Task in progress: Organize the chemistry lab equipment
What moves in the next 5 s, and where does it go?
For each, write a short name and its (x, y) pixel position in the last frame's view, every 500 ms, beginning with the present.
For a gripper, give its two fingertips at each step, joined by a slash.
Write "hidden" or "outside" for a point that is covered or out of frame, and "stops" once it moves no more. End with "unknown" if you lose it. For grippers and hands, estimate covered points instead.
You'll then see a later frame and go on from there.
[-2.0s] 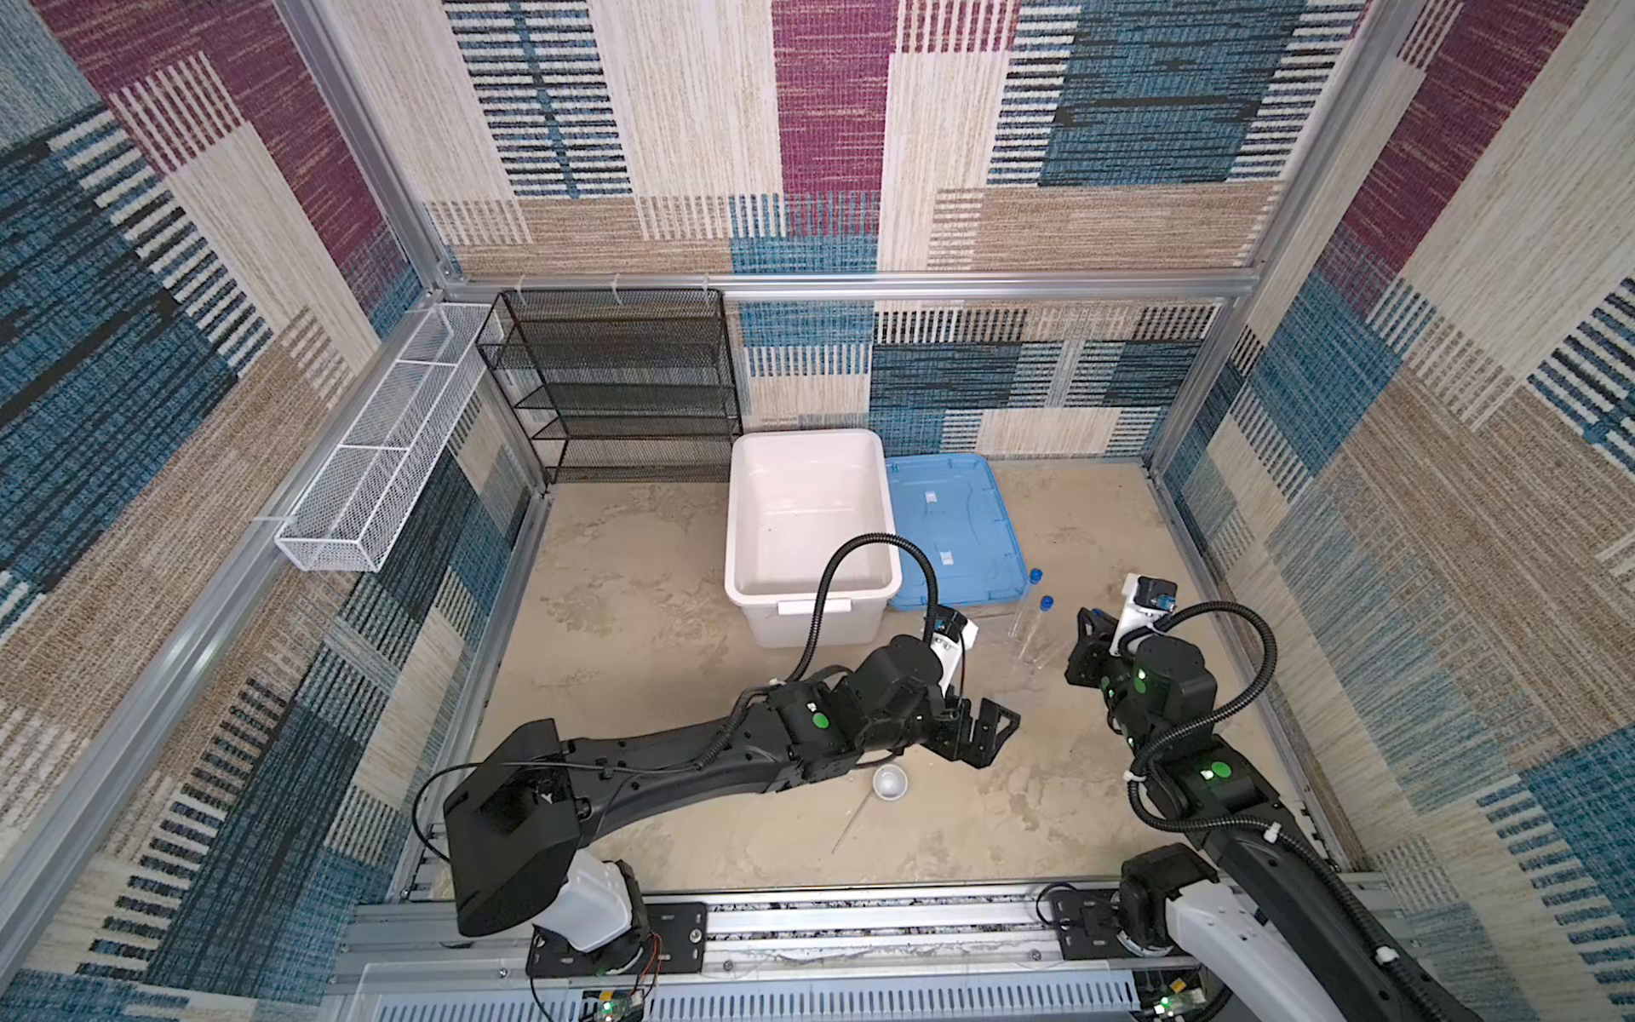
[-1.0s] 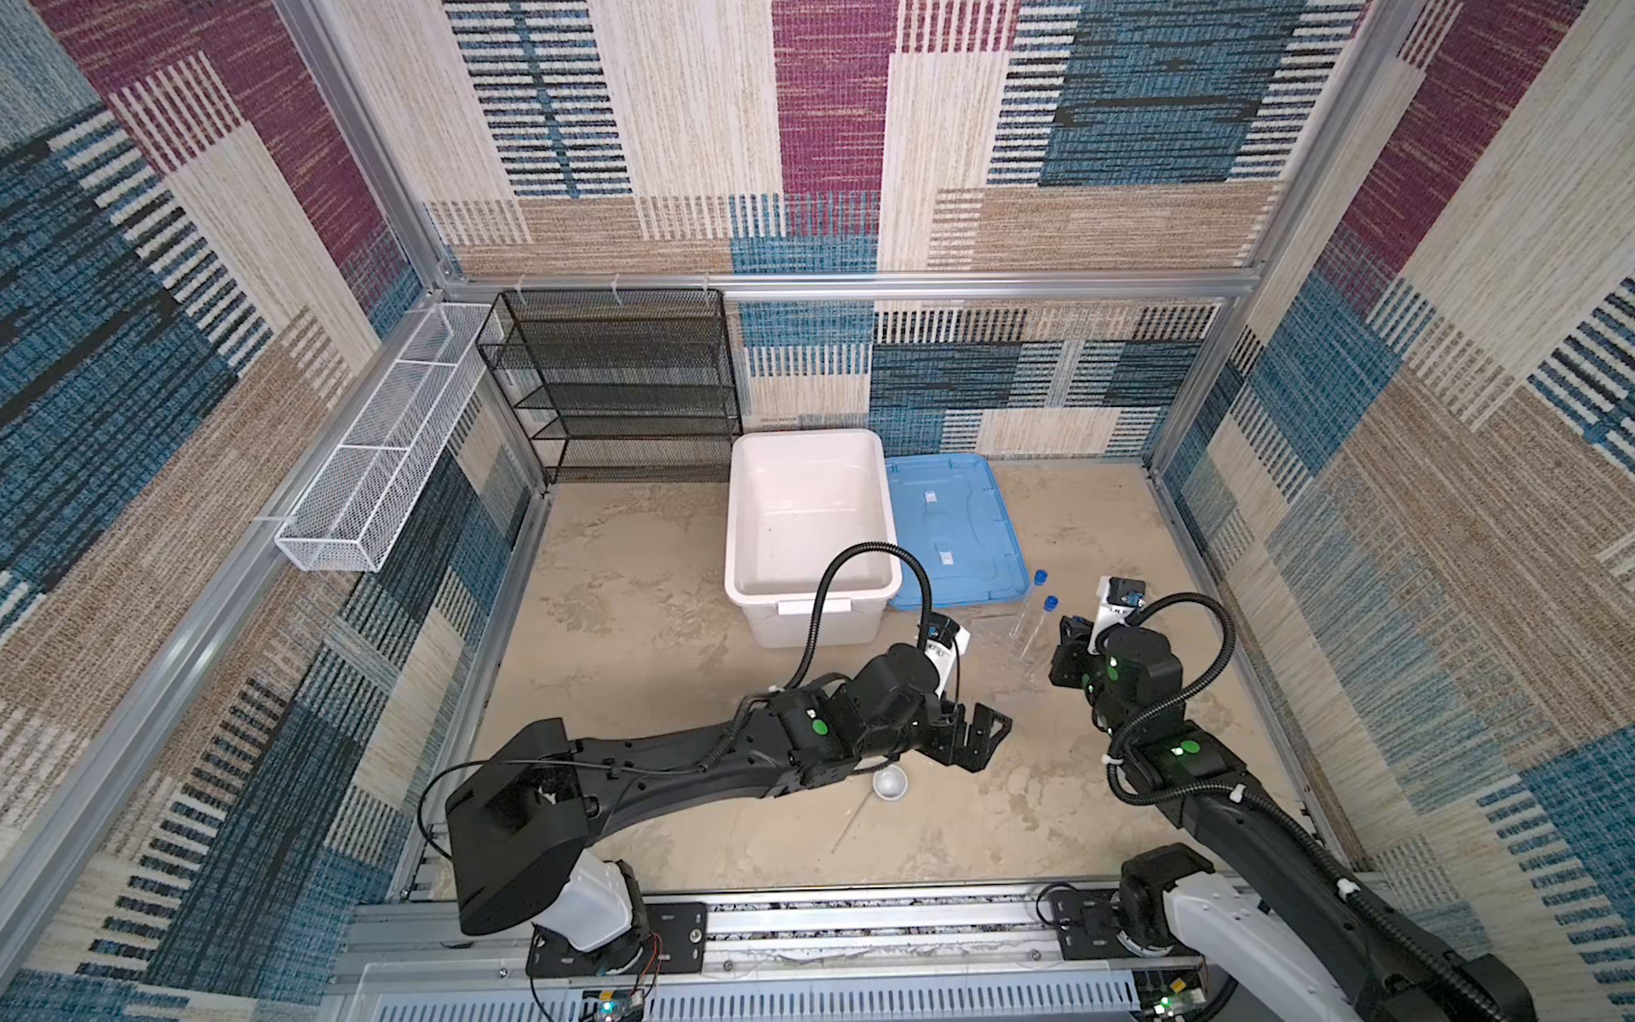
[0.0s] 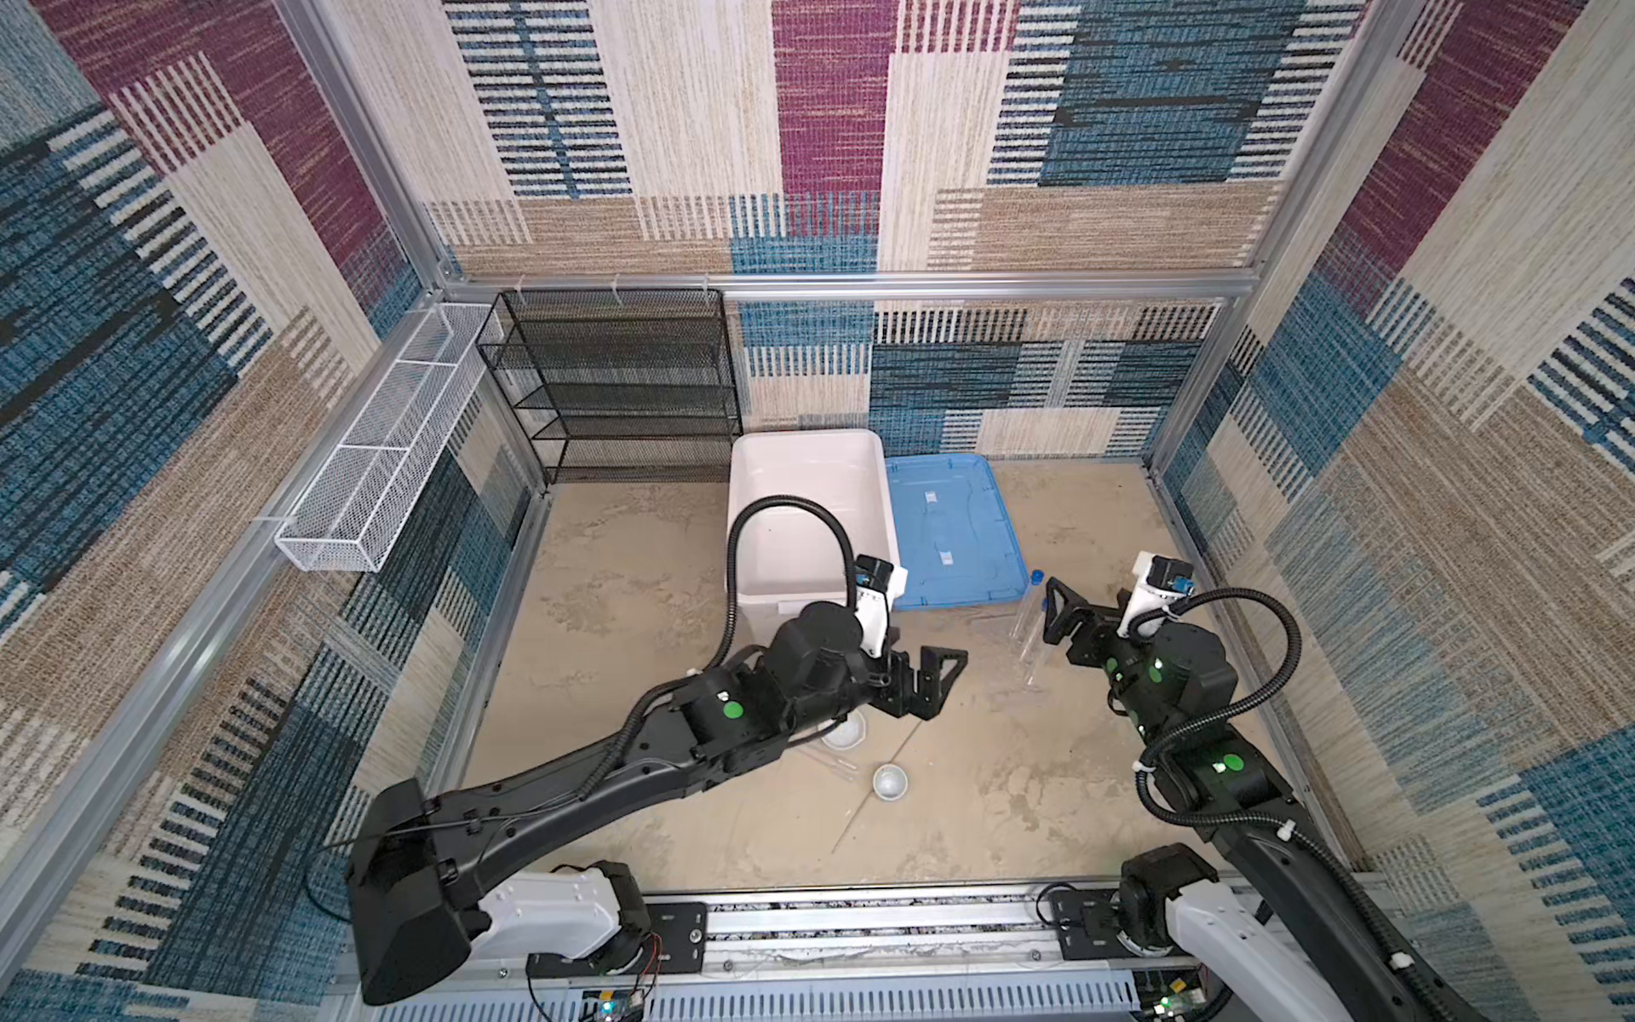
white plastic bin: (810, 534) (812, 534) (811, 535) (808, 537) (801, 542) (772, 565) (743, 582) (744, 575) (768, 555) (781, 542) (786, 535)
robot's left gripper: (900, 633)/(965, 656) (769, 542)/(837, 550) (699, 530)/(752, 526) (716, 513)/(747, 510) (718, 533)/(730, 532) (707, 571)/(715, 569) (665, 622)/(673, 616) (726, 661)/(761, 634) (798, 635)/(843, 605) (850, 601)/(904, 570) (883, 584)/(937, 554)
robot's right gripper: (1050, 582)/(1117, 593) (996, 544)/(1057, 534) (938, 553)/(993, 533) (913, 567)/(966, 545) (913, 573)/(965, 552) (911, 577)/(962, 556) (903, 582)/(954, 562) (905, 589)/(955, 570) (914, 592)/(967, 576) (938, 592)/(997, 583) (948, 595)/(1008, 587)

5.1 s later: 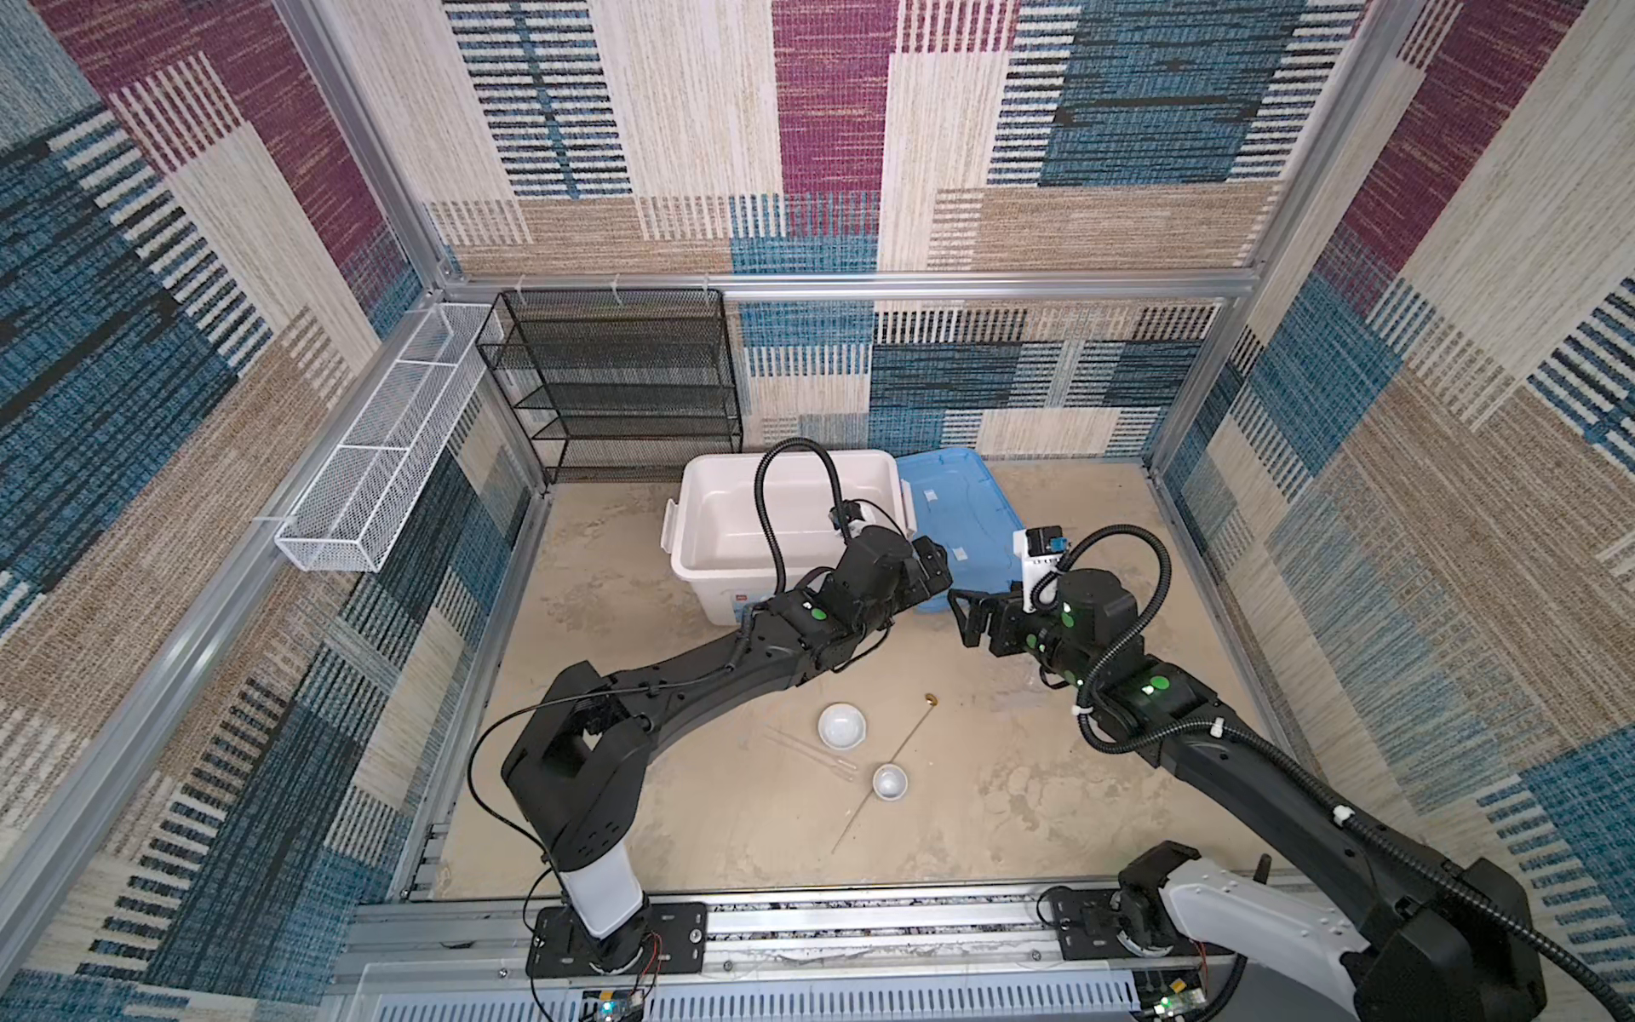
robot's left gripper: (886, 579)/(942, 551) (901, 587)/(957, 565) (828, 665)/(891, 657) (809, 707)/(875, 700) (816, 707)/(879, 707) (808, 721)/(871, 729) (808, 729)/(864, 738) (825, 723)/(880, 731) (845, 704)/(902, 714) (836, 717)/(894, 734) (836, 723)/(887, 739)
robot's right gripper: (950, 594)/(1010, 587) (958, 587)/(1018, 577) (940, 620)/(996, 605) (918, 663)/(970, 646) (931, 660)/(986, 648) (930, 664)/(985, 651) (932, 669)/(987, 656) (937, 670)/(992, 658) (940, 670)/(996, 658) (934, 668)/(990, 655) (929, 681)/(982, 666)

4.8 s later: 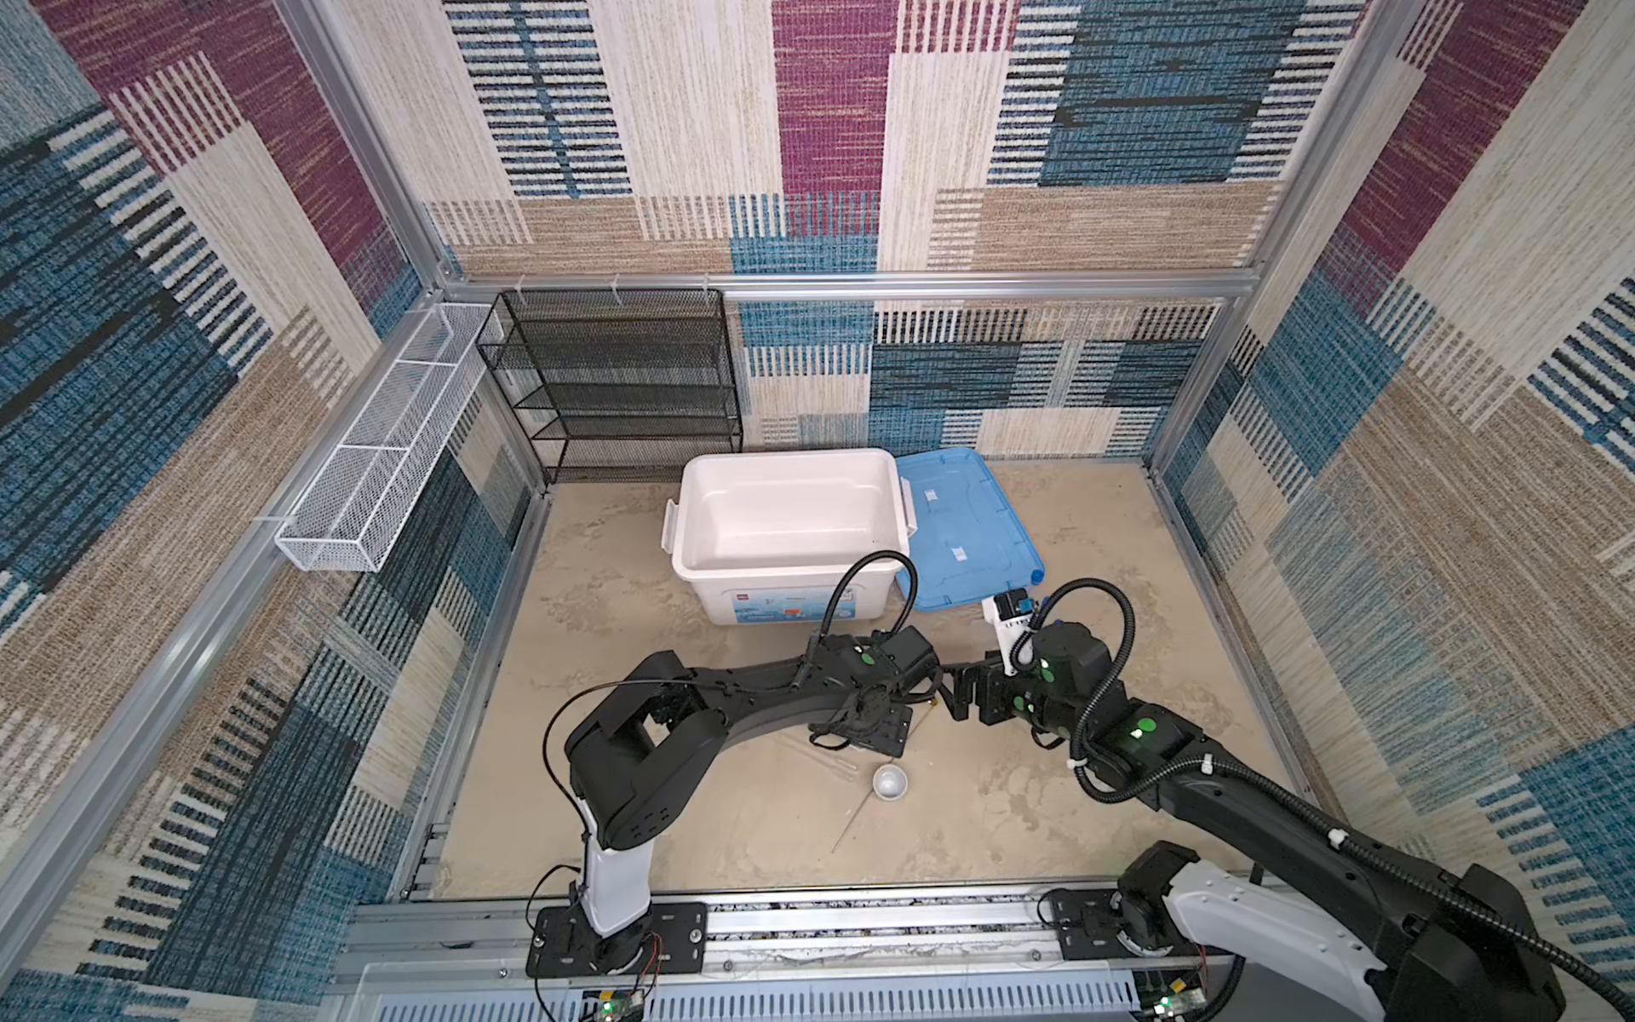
robot's left gripper: (836, 722)/(889, 739) (838, 724)/(885, 739) (840, 722)/(884, 736) (837, 682)/(883, 692) (789, 573)/(837, 575) (734, 510)/(777, 506) (723, 530)/(763, 527) (716, 564)/(755, 563) (716, 586)/(754, 585) stops
robot's right gripper: (929, 673)/(984, 659) (930, 684)/(983, 668) (930, 690)/(980, 673) (924, 696)/(963, 668) (888, 612)/(925, 578) (818, 515)/(862, 495) (791, 506)/(838, 491) (780, 525)/(826, 509) (770, 537)/(816, 520) stops

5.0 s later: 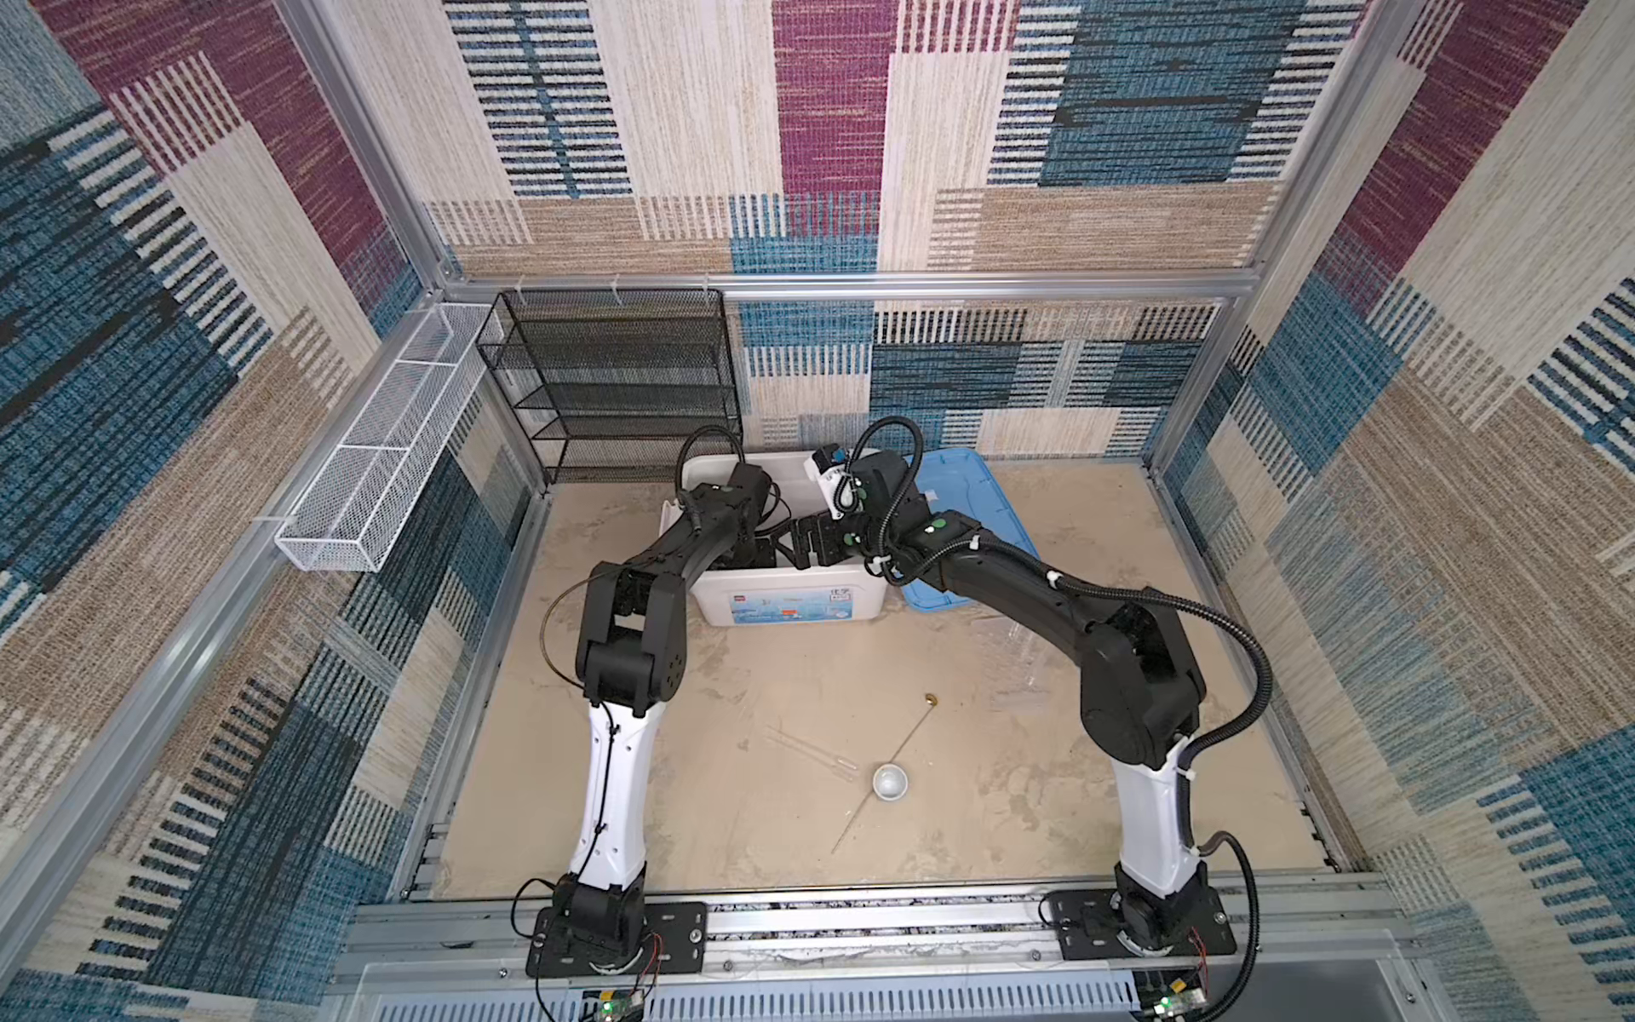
robot's left gripper: (719, 585)/(762, 583) (711, 573)/(768, 570) (707, 537)/(768, 531) (715, 497)/(782, 491) (780, 541)/(847, 558) (845, 668)/(901, 700) (882, 712)/(921, 731) (886, 726)/(915, 741) (889, 731)/(910, 745) (892, 729)/(899, 734) (886, 725)/(891, 729)
robot's right gripper: (773, 539)/(820, 523) (774, 531)/(822, 515) (785, 510)/(837, 492) (839, 534)/(894, 507) (899, 621)/(952, 591) (920, 691)/(968, 667) (944, 687)/(997, 675) (949, 694)/(1003, 685) stops

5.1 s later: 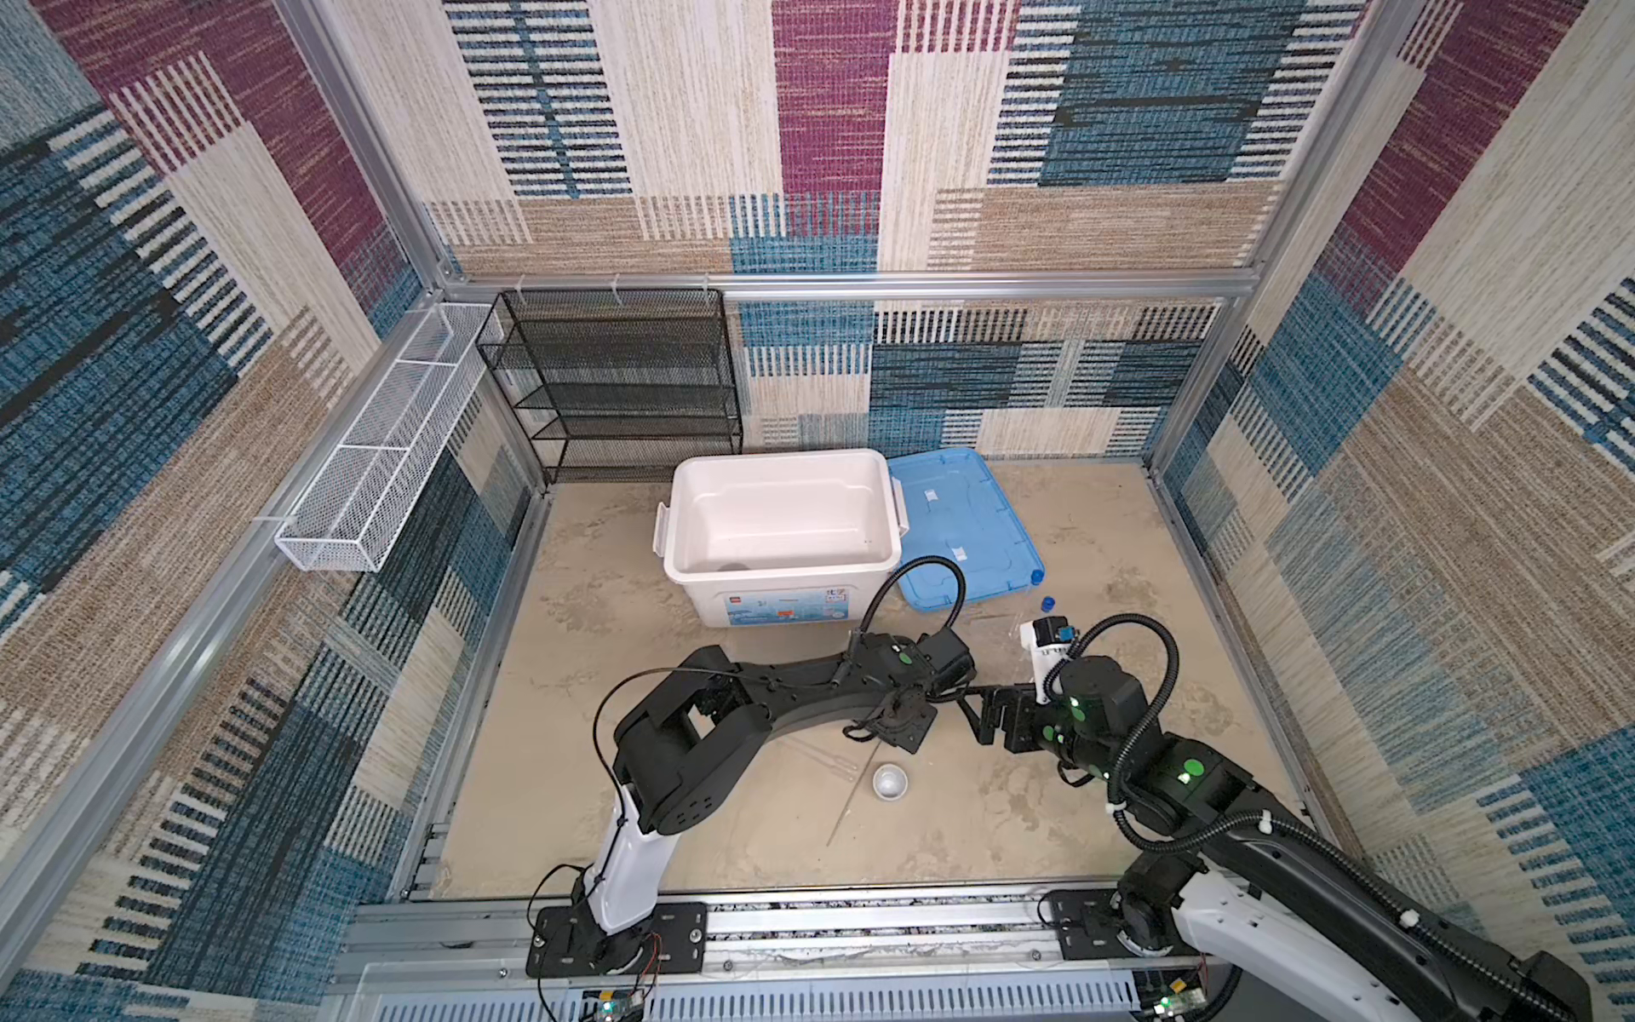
long thin brass-tipped spoon: (866, 764) (868, 766) (867, 768) (871, 749) (838, 706) (781, 600) (739, 529) (724, 515) (746, 521) (773, 547) (787, 557)
robot's left gripper: (885, 727)/(890, 730) (883, 735)/(887, 737) (886, 731)/(888, 732) (886, 722)/(887, 723) (865, 662)/(866, 663) (794, 555)/(795, 556) (765, 491)/(767, 493) (765, 496)/(766, 497) (803, 498)/(803, 499) (816, 541)/(816, 542) (820, 562)/(821, 563)
robot's right gripper: (956, 695)/(1012, 691) (955, 696)/(1010, 692) (954, 695)/(1009, 691) (955, 681)/(1008, 675) (951, 642)/(1004, 627) (917, 570)/(972, 548) (867, 515)/(922, 486) (843, 494)/(886, 470) (849, 499)/(892, 478) (863, 511)/(904, 483) (861, 522)/(898, 491)

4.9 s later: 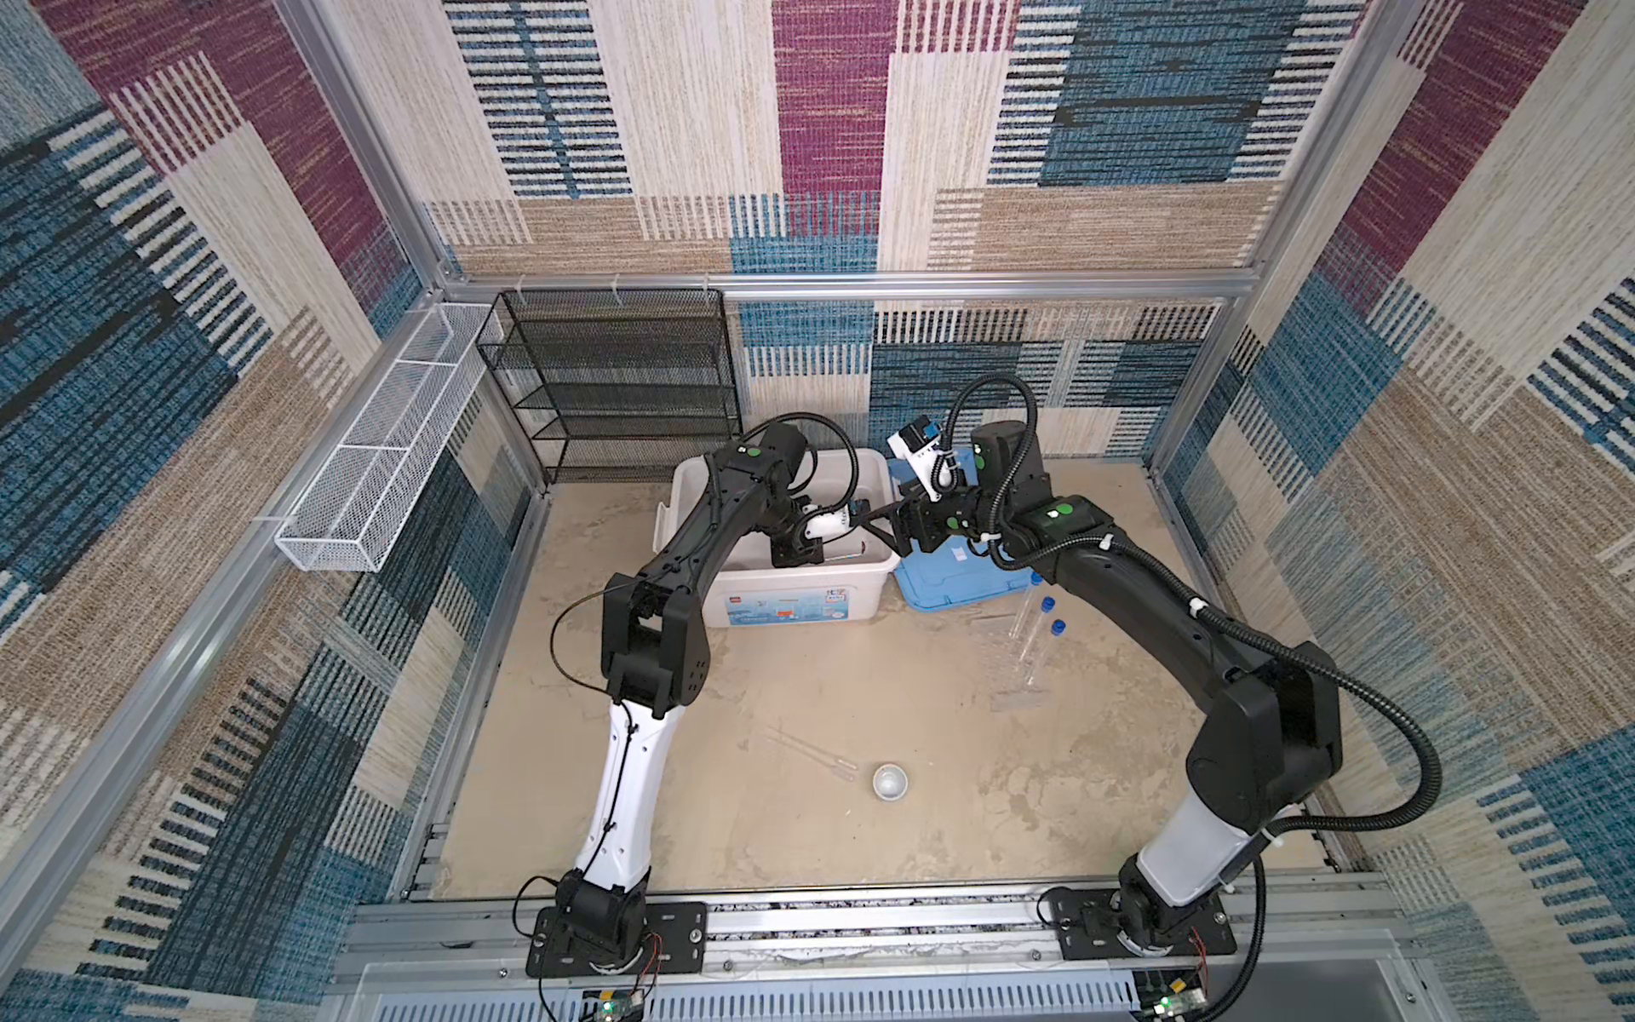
robot's left gripper: (820, 561)/(820, 562) (822, 576)/(822, 577) (826, 592)/(827, 593) (823, 594)/(823, 598) (824, 554)/(827, 580) (812, 479)/(833, 535) (807, 468)/(855, 508) (835, 579)/(892, 604) (830, 738)/(889, 762) (864, 761)/(916, 786) (872, 776)/(910, 796)
robot's right gripper: (862, 520)/(899, 490) (850, 528)/(890, 497) (844, 534)/(885, 503) (847, 536)/(888, 505) (851, 522)/(895, 489) (876, 516)/(926, 481) (914, 588)/(965, 554) (931, 638)/(981, 610) (936, 697)/(985, 680) (943, 707)/(997, 701) (945, 712)/(998, 706)

